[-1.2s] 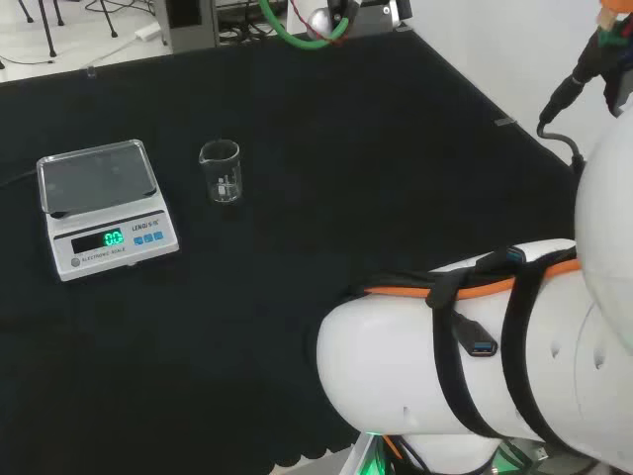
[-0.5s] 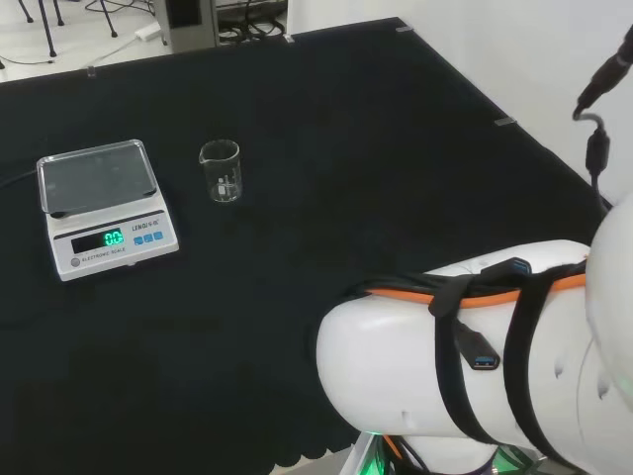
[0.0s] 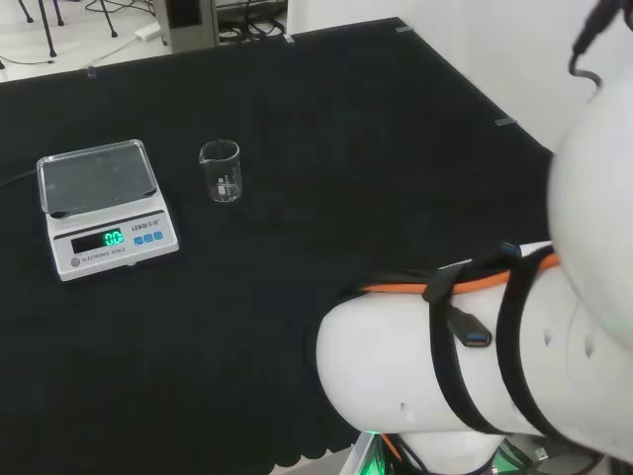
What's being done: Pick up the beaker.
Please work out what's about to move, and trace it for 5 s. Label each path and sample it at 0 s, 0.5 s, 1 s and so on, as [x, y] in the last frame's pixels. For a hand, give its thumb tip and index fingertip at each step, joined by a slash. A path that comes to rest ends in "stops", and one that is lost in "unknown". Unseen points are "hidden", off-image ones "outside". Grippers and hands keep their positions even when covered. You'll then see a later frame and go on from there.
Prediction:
white robot hand: outside outside [225, 18]/[263, 2] [217, 33]/[263, 10] [209, 51]/[262, 20] [193, 61]/[244, 34] [185, 100]/[231, 70] [183, 135]/[227, 102] [178, 151]/[223, 118] [173, 167]/[218, 135] [195, 167]/[236, 138]

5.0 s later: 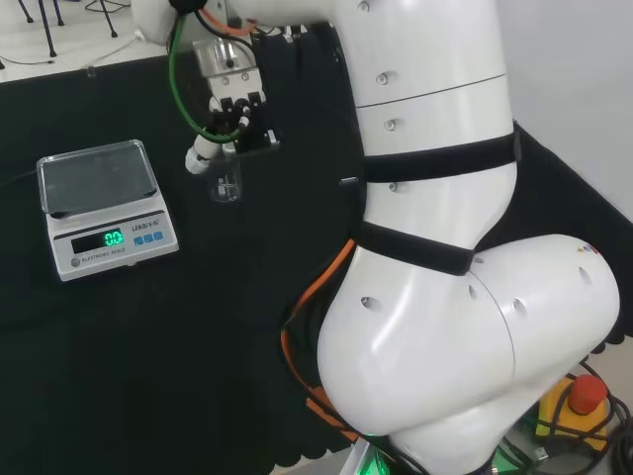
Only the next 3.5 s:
clear glass beaker: [223, 171] [223, 171] [223, 171] [223, 172] [223, 172] [223, 172] [217, 159] [204, 128]
white robot hand: [195, 167]/[236, 138] [205, 178]/[244, 148] [201, 178]/[239, 150] [204, 184]/[237, 157] [205, 185]/[235, 161] [202, 181]/[235, 161] [194, 166]/[230, 148] [181, 134]/[218, 116]

